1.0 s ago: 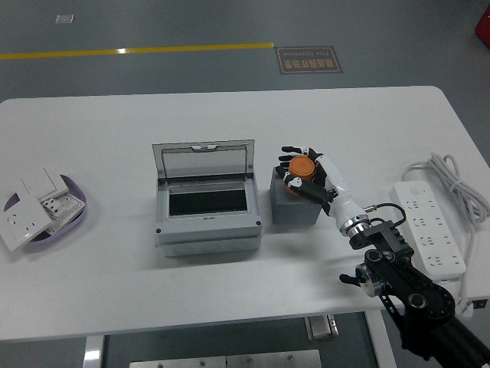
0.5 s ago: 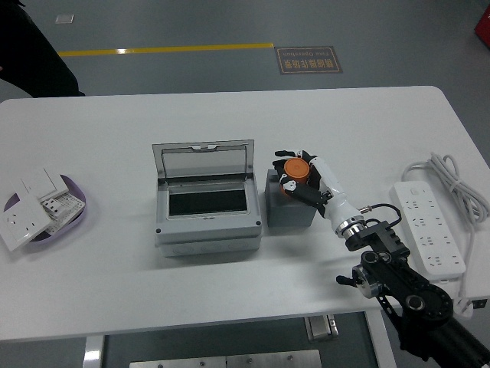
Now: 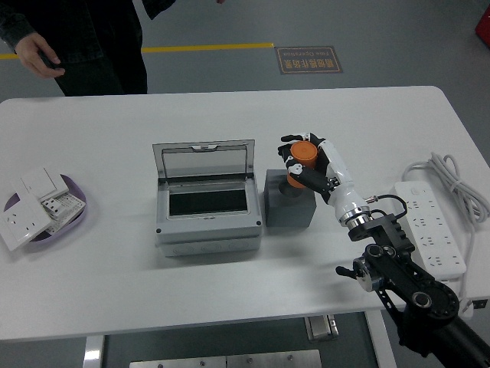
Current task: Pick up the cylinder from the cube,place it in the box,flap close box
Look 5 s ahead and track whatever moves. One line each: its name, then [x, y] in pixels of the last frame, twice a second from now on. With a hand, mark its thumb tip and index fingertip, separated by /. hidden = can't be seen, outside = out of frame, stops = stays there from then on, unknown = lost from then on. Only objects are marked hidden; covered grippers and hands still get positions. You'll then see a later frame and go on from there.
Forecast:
orange cylinder: [301, 163] [256, 163] [188, 189] [202, 199] [204, 199] [201, 202] [201, 209] [206, 211] [203, 209] stops
transparent hinged box lid: [204, 161] [204, 161] [204, 161] [204, 161] [204, 161] [204, 161] [204, 161] [204, 164] [204, 165] [207, 188] [208, 199]
black and white robot hand: [284, 154]/[282, 139] [233, 163]/[226, 150] [168, 205]/[156, 194] [183, 214]/[174, 195] [186, 214]/[173, 192] [178, 209]/[174, 182] [163, 186]/[164, 148] [183, 146]/[183, 108] [201, 168]/[199, 133] [190, 210]/[188, 172] [196, 215]/[191, 181]
human hand on the left: [59, 62]/[63, 73] [152, 130]/[146, 159] [175, 145]/[157, 185] [178, 144]/[156, 183] [178, 144]/[157, 184] [178, 143]/[157, 183] [176, 139]/[157, 183] [179, 146]/[157, 184] [179, 147]/[157, 185] [177, 152]/[153, 187] [115, 101]/[91, 132]
human hand on the right: outside [233, 113]/[252, 130] [235, 143]/[257, 179] [233, 143]/[257, 177] [232, 142]/[256, 177] [233, 142]/[257, 176] [233, 141]/[258, 176] [236, 138]/[258, 179] [237, 140]/[259, 179] [236, 150]/[261, 181] [196, 120]/[210, 140]

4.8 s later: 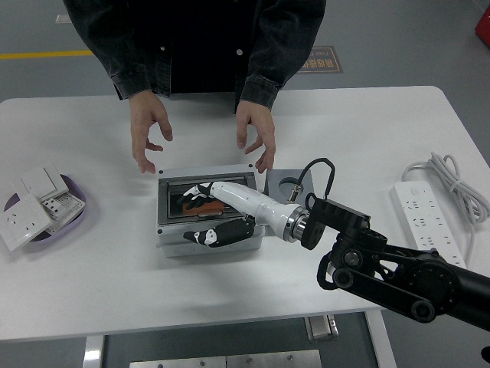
black and white robot hand: [185, 235]/[178, 201] [214, 186]/[210, 152] [289, 152]/[290, 129] [343, 129]/[347, 111] [359, 120]/[366, 103] [364, 117]/[371, 100] [344, 114]/[351, 96] [329, 111]/[337, 93] [325, 117]/[329, 97] [323, 126]/[322, 103] [321, 132]/[317, 111]
human hand on the left: [170, 140]/[144, 172] [31, 43]/[12, 71] outside outside outside outside outside outside outside outside outside
human hand on the right: [241, 146]/[262, 171] [128, 81]/[133, 93] outside outside outside outside outside outside outside outside outside

